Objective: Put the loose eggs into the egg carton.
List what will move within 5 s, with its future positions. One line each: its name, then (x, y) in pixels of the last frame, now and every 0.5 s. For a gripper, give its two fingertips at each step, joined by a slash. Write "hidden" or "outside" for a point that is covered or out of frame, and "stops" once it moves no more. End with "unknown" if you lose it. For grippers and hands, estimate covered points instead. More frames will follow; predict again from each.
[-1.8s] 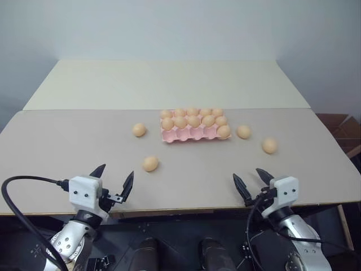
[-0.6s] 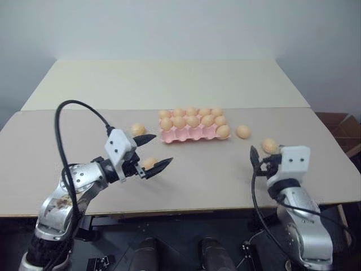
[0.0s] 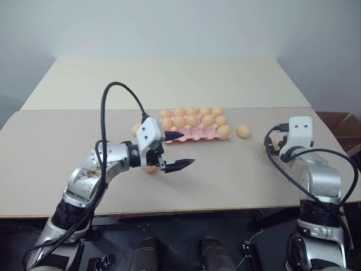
light brown egg: (270, 146) (270, 146) (272, 126) (212, 121) (211, 125) (211, 128) stops
light brown egg: (244, 132) (244, 132) (244, 132) (244, 132) (244, 132) (244, 132) (244, 132) (244, 132) (244, 132) (229, 125) (204, 122)
left gripper: (184, 135)/(195, 160) (177, 138)/(188, 162) (157, 142)/(169, 164) (149, 142)/(162, 163) (151, 140)/(165, 162) (154, 139)/(168, 161) (163, 137)/(177, 160) (182, 137)/(194, 162) (181, 140)/(194, 163) (164, 139)/(178, 161) (147, 138)/(162, 159)
right gripper: (266, 136)/(289, 135) (263, 140)/(280, 138) (265, 124)/(281, 121) (205, 120)/(219, 115) (213, 121)/(232, 117) (221, 121)/(244, 119) (230, 121)/(256, 119) (237, 122)/(260, 120) (237, 128)/(254, 125) (220, 123)/(237, 119) (195, 123)/(211, 115)

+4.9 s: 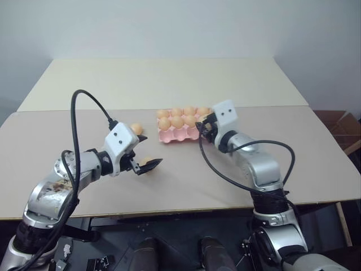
light brown egg: (205, 121) (202, 125) (199, 129) (196, 132) stops
light brown egg: (150, 164) (150, 164) (150, 164) (150, 164) (150, 164) (151, 164) (158, 155) (175, 133) (182, 131) stops
left gripper: (148, 138)/(163, 159) (143, 138)/(160, 159) (139, 139)/(157, 158) (135, 145)/(154, 163) (135, 162)/(155, 174) (143, 160)/(161, 166) (152, 150)/(165, 156) (168, 129)/(182, 134) (171, 125)/(187, 128) (144, 124)/(163, 127) (131, 125)/(150, 128)
right gripper: (196, 123)/(212, 116) (190, 123)/(208, 113) (185, 123)/(205, 111) (186, 138)/(205, 122) (202, 188)/(213, 162) (200, 193)/(210, 166) (199, 190)/(209, 163) (199, 163)/(215, 143) (198, 151)/(218, 135) (190, 149)/(211, 133) (179, 152)/(199, 133)

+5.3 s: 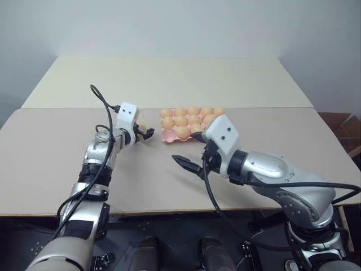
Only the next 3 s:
light brown egg: (139, 130) (146, 121) (170, 128) (169, 132) stops
left gripper: (135, 125)/(154, 129) (139, 120)/(155, 121) (165, 126)/(180, 129) (162, 127)/(181, 132) (143, 113)/(166, 122) (118, 128)/(143, 133) (107, 139)/(134, 141)
right gripper: (172, 156)/(191, 135) (177, 150)/(196, 130) (184, 155)/(202, 134) (185, 154)/(204, 133) (201, 145)/(223, 132) (226, 144)/(250, 138) (243, 145)/(266, 143)

